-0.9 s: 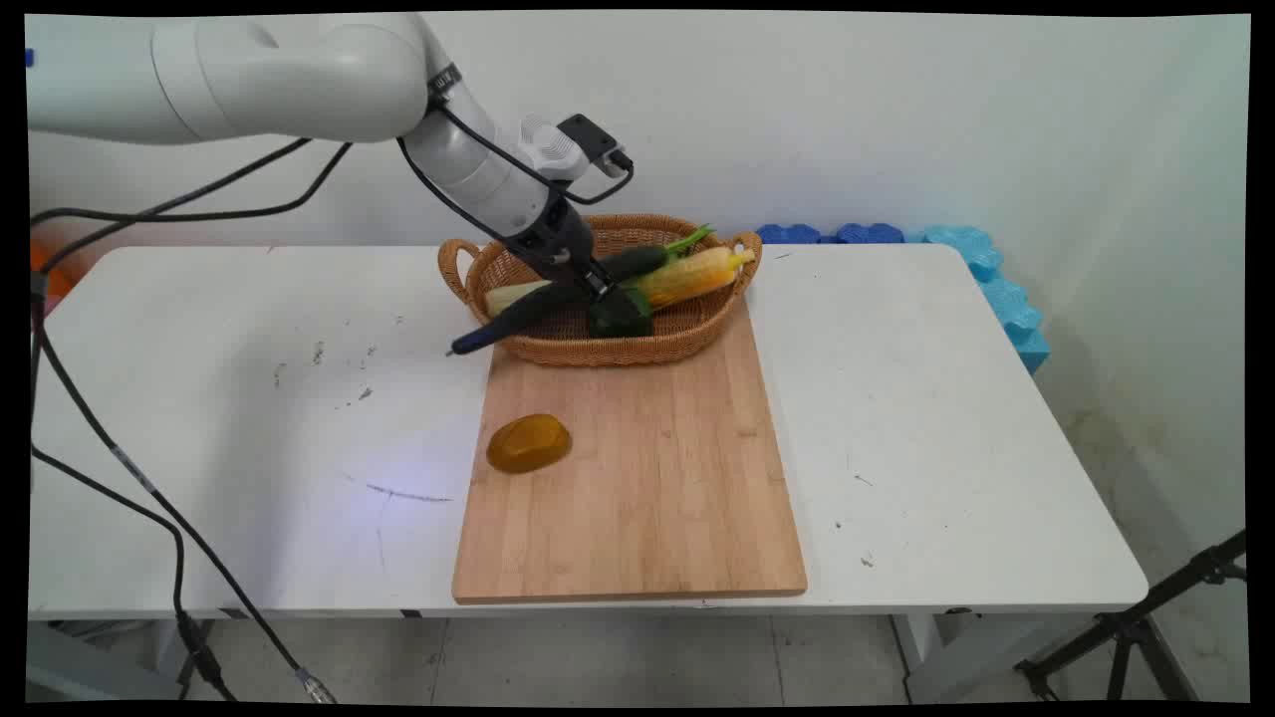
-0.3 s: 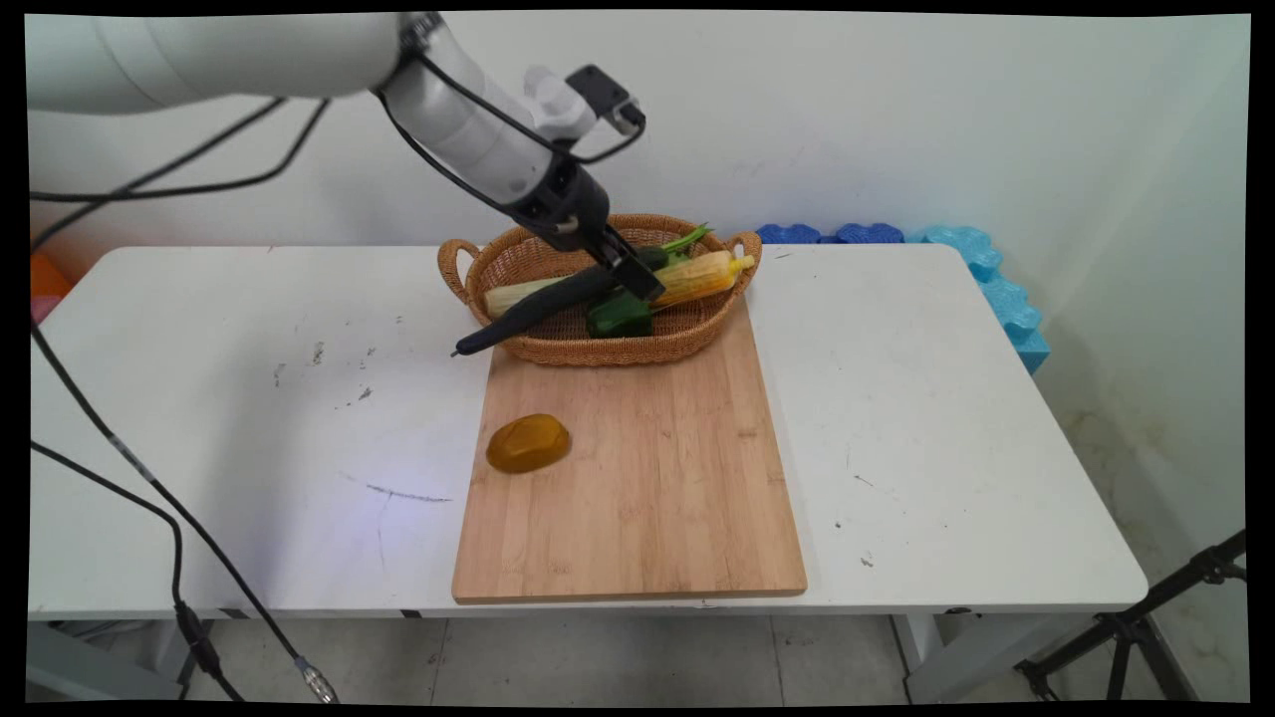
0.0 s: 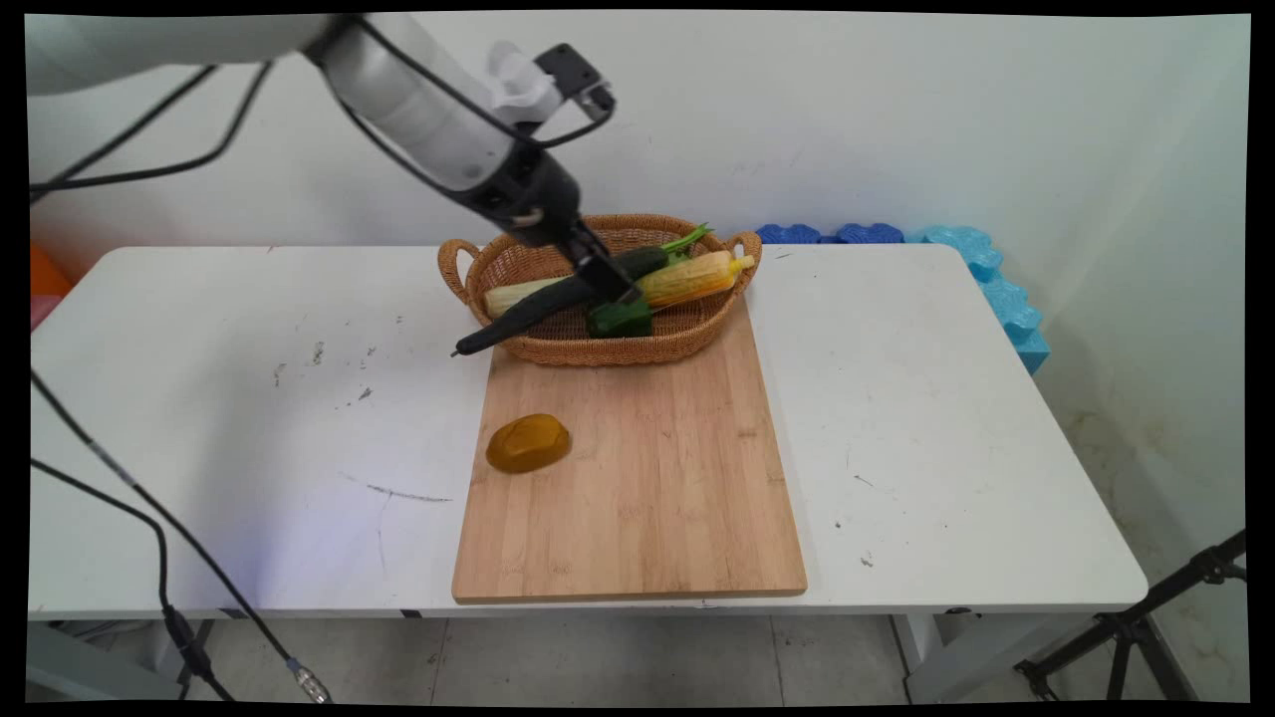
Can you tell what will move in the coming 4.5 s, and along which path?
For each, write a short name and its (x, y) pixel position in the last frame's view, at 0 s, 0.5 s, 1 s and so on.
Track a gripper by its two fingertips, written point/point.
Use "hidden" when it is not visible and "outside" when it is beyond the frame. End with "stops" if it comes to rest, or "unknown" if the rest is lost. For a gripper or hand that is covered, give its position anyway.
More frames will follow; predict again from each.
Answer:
yellow-brown potato: (528, 442) (528, 442) (528, 442) (528, 442) (534, 445) (513, 441) (476, 363) (465, 261) (466, 241) (489, 247)
black robot gripper: (622, 303)/(635, 291) (500, 386)/(528, 374) (500, 443)/(524, 427) (522, 471)/(528, 429) (545, 468)/(539, 422) (523, 459)/(517, 415) (490, 380)/(486, 335) (482, 276)/(473, 237) (484, 252)/(474, 220) (505, 257)/(497, 232)

